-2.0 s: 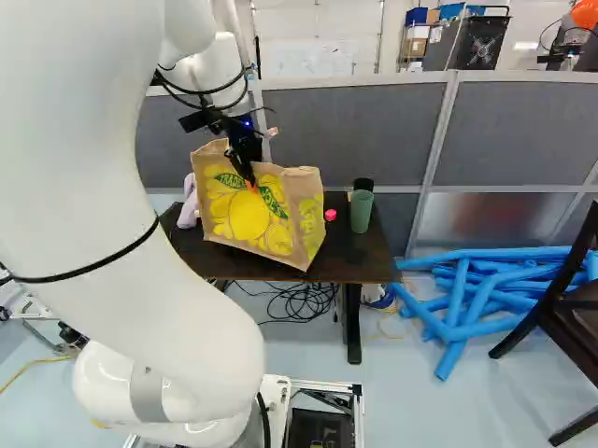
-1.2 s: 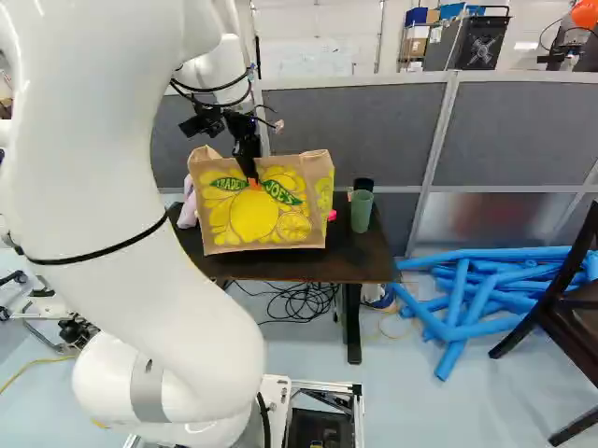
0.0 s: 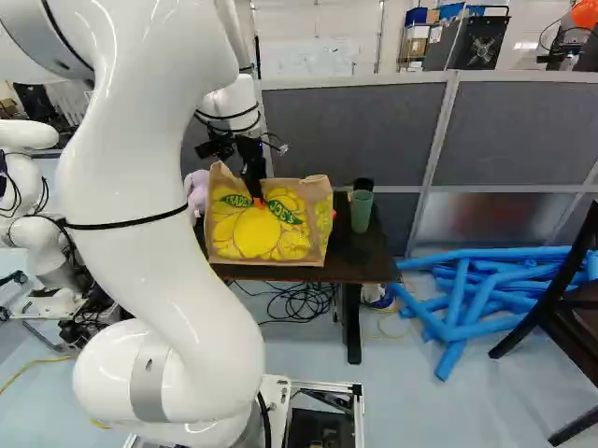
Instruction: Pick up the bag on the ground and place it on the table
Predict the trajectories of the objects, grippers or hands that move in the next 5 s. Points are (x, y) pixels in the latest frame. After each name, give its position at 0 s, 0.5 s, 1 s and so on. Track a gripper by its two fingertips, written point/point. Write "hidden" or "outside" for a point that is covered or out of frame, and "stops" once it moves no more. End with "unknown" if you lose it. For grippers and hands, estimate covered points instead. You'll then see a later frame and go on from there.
lemon-print tote bag: (270, 219) (272, 222) (272, 222) (272, 222) (272, 222) (273, 219) (281, 208) (292, 190) (300, 177) stops
black gripper with orange fingertips: (259, 208)/(263, 204) (251, 212)/(270, 190) (245, 206)/(271, 184) (244, 198)/(270, 177) (243, 189)/(270, 169) (242, 184)/(270, 165) stops

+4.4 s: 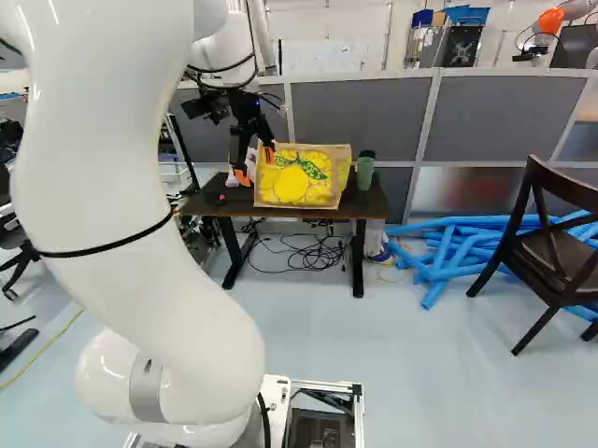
black gripper with orange fingertips: (243, 184)/(270, 163) (243, 184)/(270, 163) (244, 186)/(272, 165) (246, 191)/(275, 168) (249, 197)/(279, 172) (251, 203)/(285, 176) (252, 205)/(291, 181) (252, 206)/(297, 186) (251, 204)/(300, 194) (250, 202)/(303, 203) (248, 199)/(304, 210)

